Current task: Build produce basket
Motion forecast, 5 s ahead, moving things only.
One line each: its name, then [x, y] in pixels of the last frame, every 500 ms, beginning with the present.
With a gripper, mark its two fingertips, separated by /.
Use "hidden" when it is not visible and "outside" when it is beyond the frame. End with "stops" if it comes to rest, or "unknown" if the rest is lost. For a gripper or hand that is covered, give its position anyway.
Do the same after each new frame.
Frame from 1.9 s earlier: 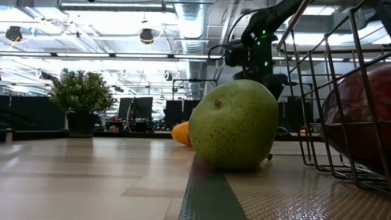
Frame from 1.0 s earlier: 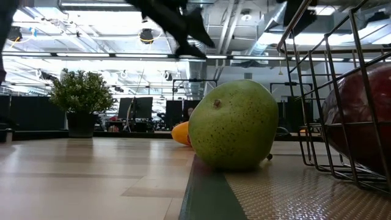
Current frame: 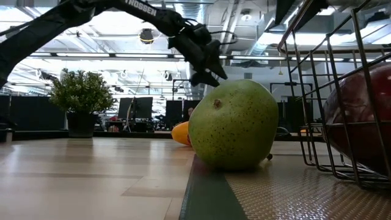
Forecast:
robot's left gripper: [220, 86]/[225, 78] [202, 70]/[205, 59] [197, 75]/[201, 65] [197, 81]/[201, 72] [195, 83]/[200, 74] [194, 84]/[199, 75] [191, 84]/[196, 75] [209, 69]/[212, 62] [231, 62]/[231, 62] [202, 31]/[202, 31] [193, 34]/[193, 34]
robot's right gripper: [273, 26]/[291, 34] [254, 98]/[278, 97] [254, 126]/[281, 123] [249, 106]/[274, 107] [260, 112]/[279, 112] [252, 112]/[270, 114] [247, 96]/[264, 101] [269, 57]/[286, 61] [285, 59]/[306, 65] [271, 97]/[271, 98] [275, 115]/[276, 115]

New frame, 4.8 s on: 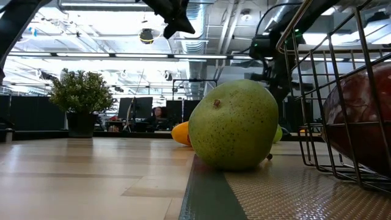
robot's left gripper: [194, 33]/[194, 33] [190, 36]/[190, 36] [188, 37]/[188, 37] [187, 38]/[187, 38] [187, 40]/[187, 40] [184, 43]/[184, 43] [181, 45]/[181, 45] [182, 45]/[182, 45] [182, 45]/[182, 45] [183, 43]/[183, 43] [214, 60]/[214, 60]
robot's right gripper: [271, 111]/[272, 112] [256, 109]/[257, 109] [238, 91]/[238, 91] [234, 92]/[234, 92] [251, 81]/[251, 81] [283, 111]/[284, 111] [282, 120]/[282, 120] [274, 120]/[274, 120] [279, 115]/[279, 115] [267, 107]/[267, 107] [274, 75]/[274, 75]

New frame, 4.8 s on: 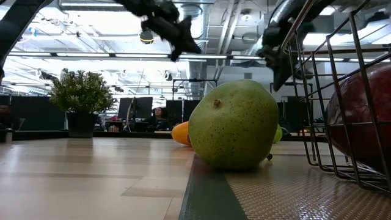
robot's left gripper: [202, 52]/[202, 52] [236, 81]/[236, 81] [233, 69]/[233, 69] [214, 23]/[214, 23] [193, 23]/[193, 23] [187, 24]/[187, 24] [181, 22]/[181, 22] [181, 22]/[181, 22] [180, 30]/[180, 30] [178, 37]/[178, 37] [178, 36]/[178, 36]
robot's right gripper: [272, 91]/[272, 91] [281, 66]/[281, 66] [284, 71]/[284, 71] [272, 107]/[272, 107] [277, 114]/[277, 114] [228, 81]/[228, 81] [222, 89]/[222, 90] [253, 98]/[253, 98] [287, 94]/[287, 94] [309, 107]/[309, 107] [300, 111]/[300, 111]

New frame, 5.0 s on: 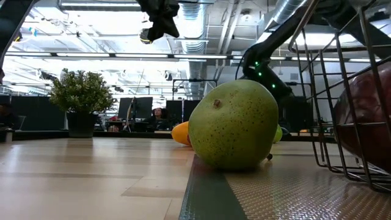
robot's left gripper: [178, 36]/[178, 36] [177, 36]/[177, 36] [178, 36]/[178, 36] [183, 32]/[183, 32] [185, 38]/[185, 38] [188, 42]/[188, 42] stops
robot's right gripper: [300, 111]/[300, 111] [254, 90]/[254, 90] [245, 97]/[245, 97] [243, 89]/[243, 89] [244, 78]/[244, 78] [245, 64]/[245, 64] [258, 92]/[258, 92] [257, 94]/[257, 94] [264, 99]/[264, 99] [275, 119]/[275, 119] [247, 118]/[247, 118]

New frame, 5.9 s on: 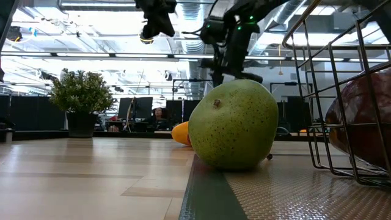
robot's right gripper: [215, 100]/[227, 104] [199, 118]/[224, 124] [202, 130]/[228, 134] [212, 131]/[230, 133] [210, 104]/[224, 110] [217, 115]/[240, 118] [215, 122]/[239, 125] [222, 123]/[243, 125] [231, 136]/[255, 135] [234, 132]/[252, 132] [268, 52]/[286, 64]

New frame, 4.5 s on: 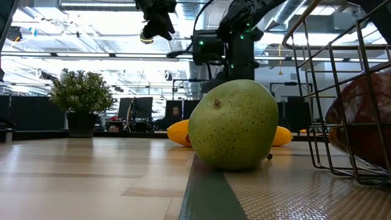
robot's left gripper: [171, 39]/[173, 34] [170, 40]/[172, 34] [171, 39]/[173, 34] [173, 38]/[175, 33] [173, 38]/[175, 33] [166, 38]/[168, 31] [149, 13]/[150, 3] outside outside outside outside
robot's right gripper: [234, 132]/[252, 132] [268, 52]/[286, 64] outside outside outside outside/[326, 35] [224, 18]/[223, 50] [227, 38]/[207, 70] [245, 25]/[206, 61] outside/[259, 1] outside

